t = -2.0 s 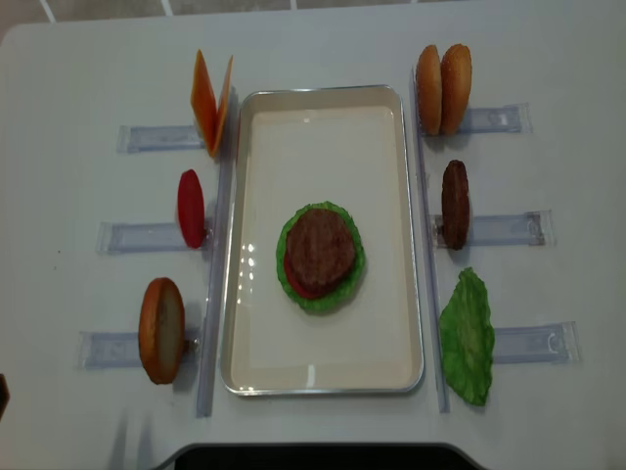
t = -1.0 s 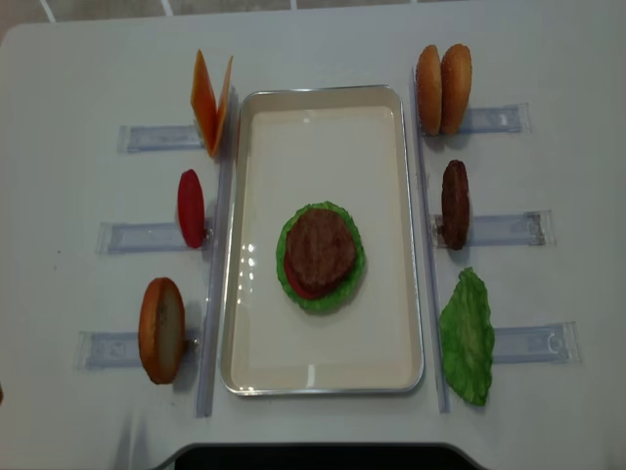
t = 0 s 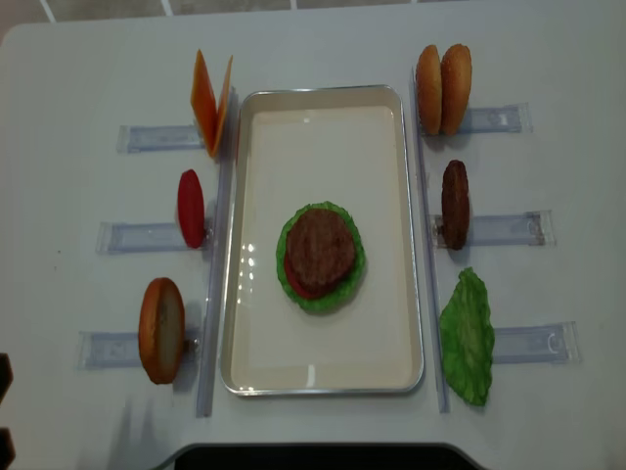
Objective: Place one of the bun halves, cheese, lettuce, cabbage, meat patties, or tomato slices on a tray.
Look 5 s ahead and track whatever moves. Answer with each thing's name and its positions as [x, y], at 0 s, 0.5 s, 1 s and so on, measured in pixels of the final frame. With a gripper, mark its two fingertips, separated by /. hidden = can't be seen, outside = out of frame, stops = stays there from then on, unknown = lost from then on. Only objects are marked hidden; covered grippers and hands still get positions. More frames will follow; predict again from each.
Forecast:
black robot gripper: outside [0, 221]/[10, 217] [88, 90]/[111, 86] [132, 88]/[156, 84] [175, 87]/[200, 82] [211, 87]/[236, 83] [212, 99]/[238, 96] [214, 110]/[240, 108] [211, 111]/[242, 109] stops

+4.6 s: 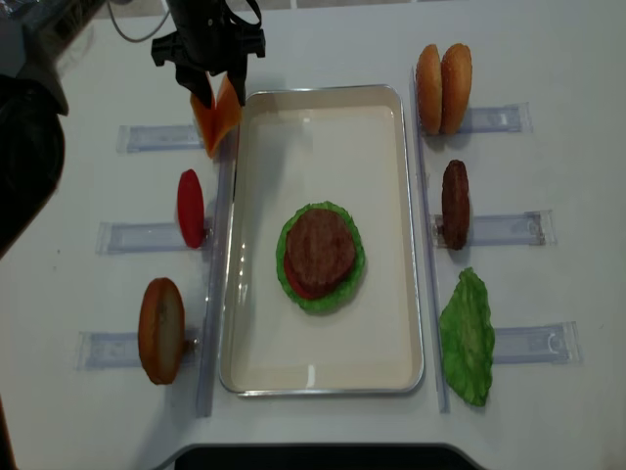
orange cheese slice: [226, 109] [223, 107] [220, 107] [225, 64] [246, 51] [272, 94] [249, 161] [282, 184] [313, 195] [324, 216] [330, 231]
black robot gripper: [210, 109]/[244, 106] [211, 107]/[244, 104] [214, 108]/[233, 107] [222, 65]/[229, 64] [241, 50]/[248, 50] [266, 95]/[273, 94] [243, 168]/[251, 165] [275, 195]/[282, 191] [304, 207]/[311, 204] [317, 226]/[324, 223] [322, 239]/[329, 236]

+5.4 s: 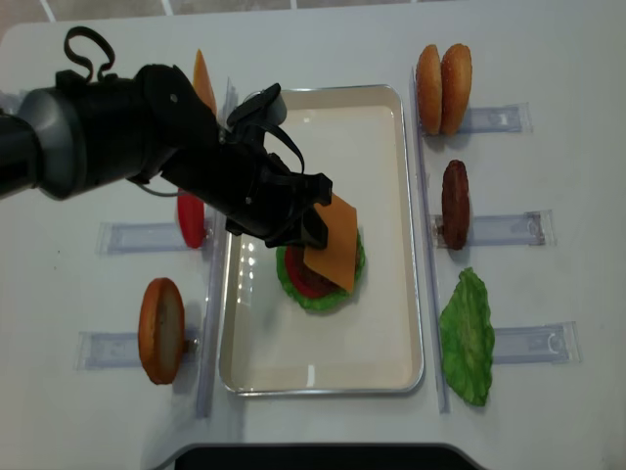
orange cheese slice: [332, 241] [327, 241] [318, 252] stops
black robot gripper: [321, 248]/[327, 244] [319, 251]/[328, 249] [274, 264]/[292, 262] [222, 202]/[261, 199] [172, 130]/[225, 128] [104, 141]/[154, 139] [14, 193]/[50, 192] [0, 394]/[18, 391] [0, 445]/[8, 445] [0, 468]/[8, 468] [0, 468]/[12, 468]

